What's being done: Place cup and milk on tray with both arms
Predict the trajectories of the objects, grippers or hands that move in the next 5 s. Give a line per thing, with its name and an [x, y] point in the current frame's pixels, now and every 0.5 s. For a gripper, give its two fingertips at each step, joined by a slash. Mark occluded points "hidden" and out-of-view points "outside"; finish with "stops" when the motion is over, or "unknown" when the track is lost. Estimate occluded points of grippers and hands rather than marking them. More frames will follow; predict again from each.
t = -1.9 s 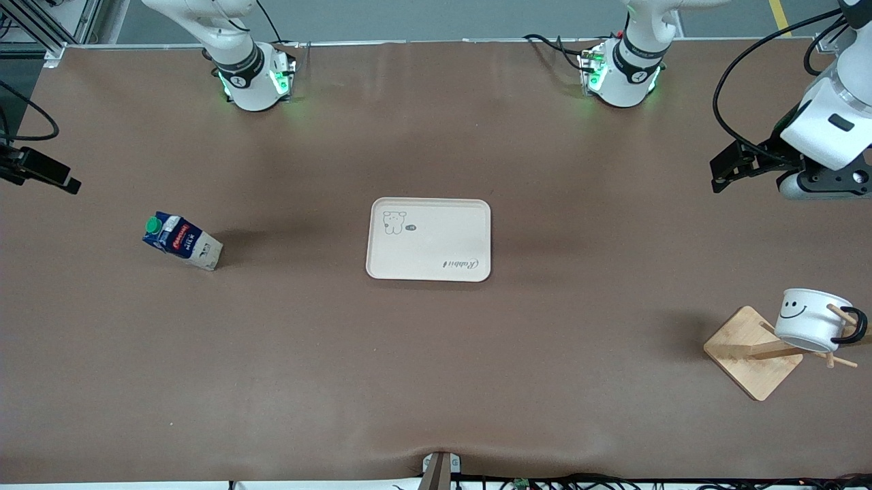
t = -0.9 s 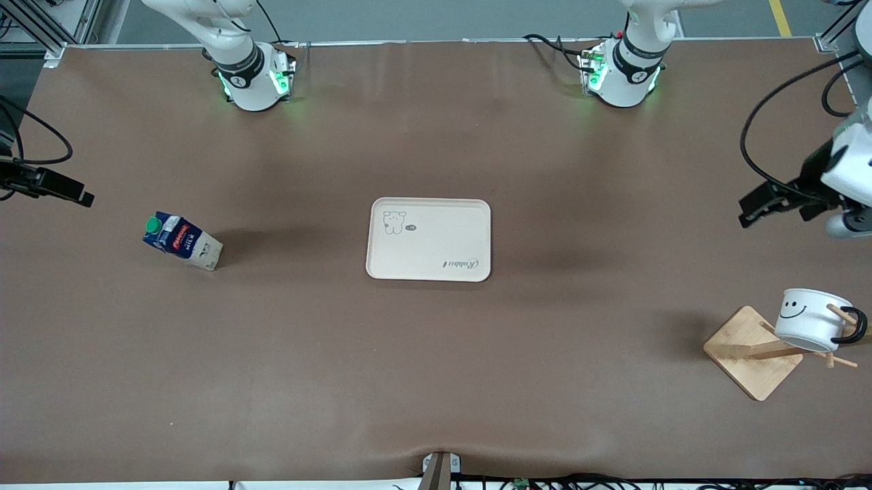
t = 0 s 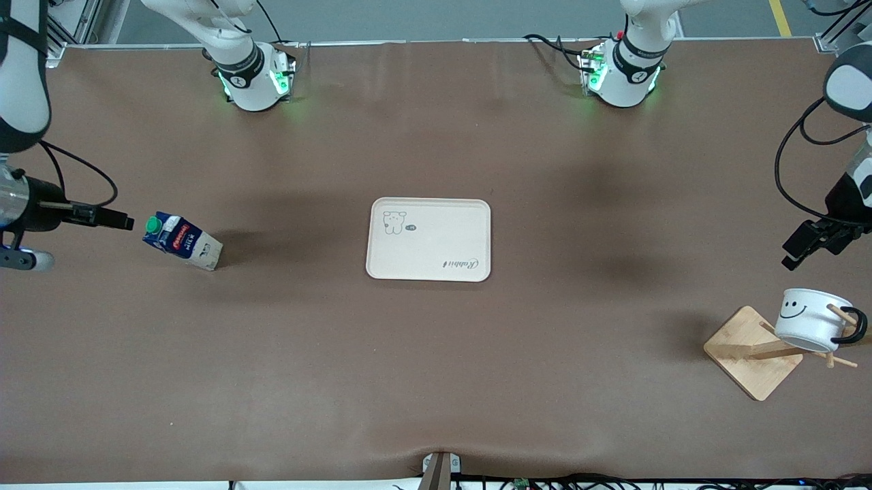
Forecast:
white smiley mug: [815, 320] [815, 320] [815, 320] [814, 321] [801, 328] [758, 318] [708, 305] [636, 281] [575, 255] hidden hidden
blue and white milk carton: [184, 241] [184, 241] [184, 241] [184, 241] [184, 241] [184, 241] [184, 241] [184, 241] [181, 240] [165, 244] [149, 254]
robot's left gripper: [790, 267]/[830, 252] [786, 282]/[819, 266] [778, 304]/[811, 290] [776, 316]/[799, 310] [767, 322]/[772, 321] [744, 310]/[750, 310] [678, 291]/[683, 291] [615, 266]/[619, 266] [549, 235]/[554, 234] [510, 225]/[514, 223] [470, 224]/[474, 222]
robot's right gripper: [84, 216]/[129, 223] [77, 219]/[124, 226] [94, 227]/[138, 233] [97, 243]/[141, 249] [121, 246]/[161, 252] [128, 231]/[168, 238] [134, 222]/[171, 234] [143, 224]/[177, 236] [157, 225]/[177, 232] [134, 226]/[156, 234] [114, 241]/[139, 248]

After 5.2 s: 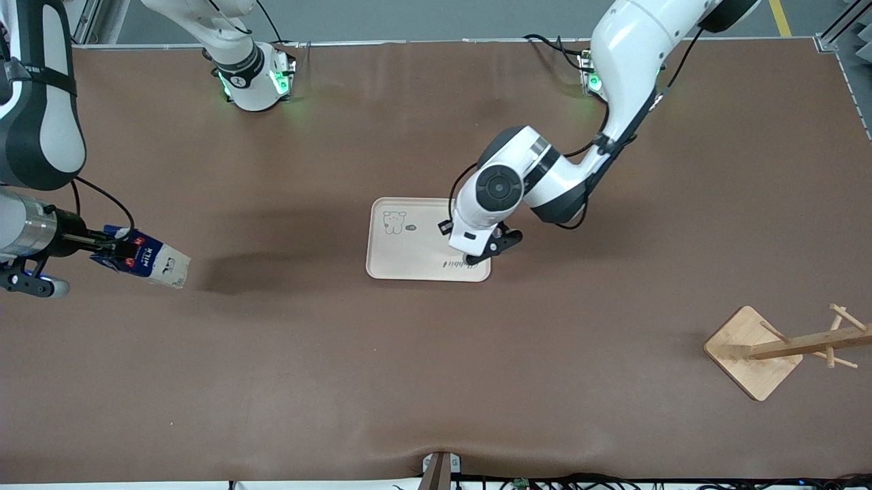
blue and white milk carton: [144, 257] [161, 258] [202, 254] [262, 244] [355, 225] [390, 229] stops
robot's left gripper: [459, 222]/[462, 221] [451, 219]/[455, 217] [452, 219]/[456, 217] [442, 226]/[463, 215] [479, 250]/[516, 232] [581, 276]/[624, 259] [661, 271]/[711, 259] [683, 253]/[737, 241] [730, 234]/[790, 225] [744, 208]/[804, 204] [736, 184]/[797, 180]
robot's right gripper: [109, 243]/[134, 250] [126, 246]/[152, 251] [161, 248]/[187, 252] [236, 234]/[261, 240] [334, 213]/[357, 218] [371, 214]/[394, 218] [378, 218]/[404, 223] [366, 214]/[405, 222] [320, 223]/[362, 236] [225, 234]/[269, 248] [110, 227]/[157, 235]

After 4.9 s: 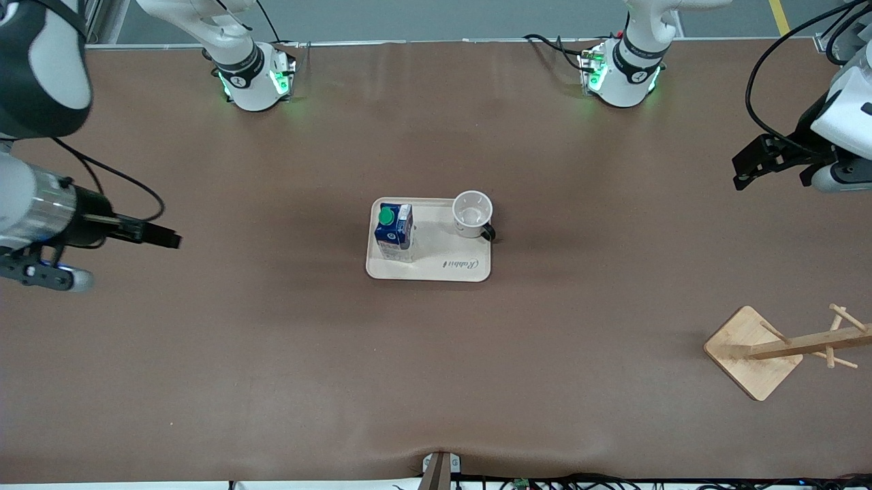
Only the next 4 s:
robot's left gripper: [738, 186]/[799, 182] [724, 182]/[782, 180] [717, 186]/[774, 184] [716, 177]/[773, 174] [722, 161]/[779, 157] [717, 160]/[774, 156] [725, 154]/[782, 151] [727, 157]/[784, 153] [733, 157]/[793, 152]
robot's right gripper: [131, 231]/[178, 241] [65, 205]/[111, 209] [59, 180]/[106, 183] [24, 175]/[76, 179] [5, 175]/[62, 180] [0, 174]/[59, 180] [1, 175]/[59, 181] stops

